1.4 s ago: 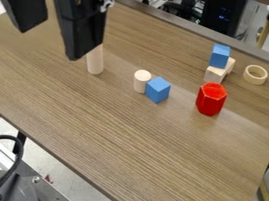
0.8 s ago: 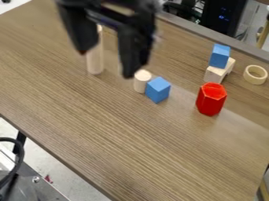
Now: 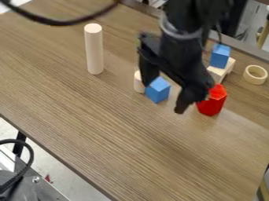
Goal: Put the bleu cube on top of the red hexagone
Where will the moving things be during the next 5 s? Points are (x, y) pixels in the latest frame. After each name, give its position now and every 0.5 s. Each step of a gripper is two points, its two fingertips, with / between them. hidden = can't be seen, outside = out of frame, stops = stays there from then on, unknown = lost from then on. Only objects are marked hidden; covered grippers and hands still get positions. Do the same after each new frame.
blue cube: (158, 90) (158, 90) (157, 90) (156, 90) (158, 89) (159, 89) (156, 85) (158, 82) (177, 79) (196, 75) (209, 74)
short wooden cylinder: (142, 81) (142, 81) (142, 81) (142, 81) hidden hidden hidden hidden hidden hidden (146, 67)
black robot gripper: (147, 85)/(179, 112) (141, 87)/(170, 113) (136, 90)/(160, 114) (131, 92)/(151, 114) (136, 90)/(155, 111) (140, 87)/(158, 107) (140, 86)/(154, 101) (143, 86)/(156, 98) (161, 83)/(175, 95) (179, 79)/(194, 92) (192, 79)/(207, 92)

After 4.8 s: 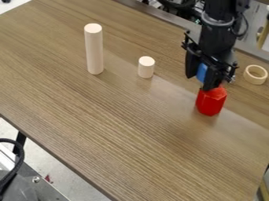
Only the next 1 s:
blue cube: (208, 73) (211, 77) (215, 81)
black robot gripper: (190, 77)/(206, 90) (194, 81)/(210, 94) (197, 84)/(215, 98)

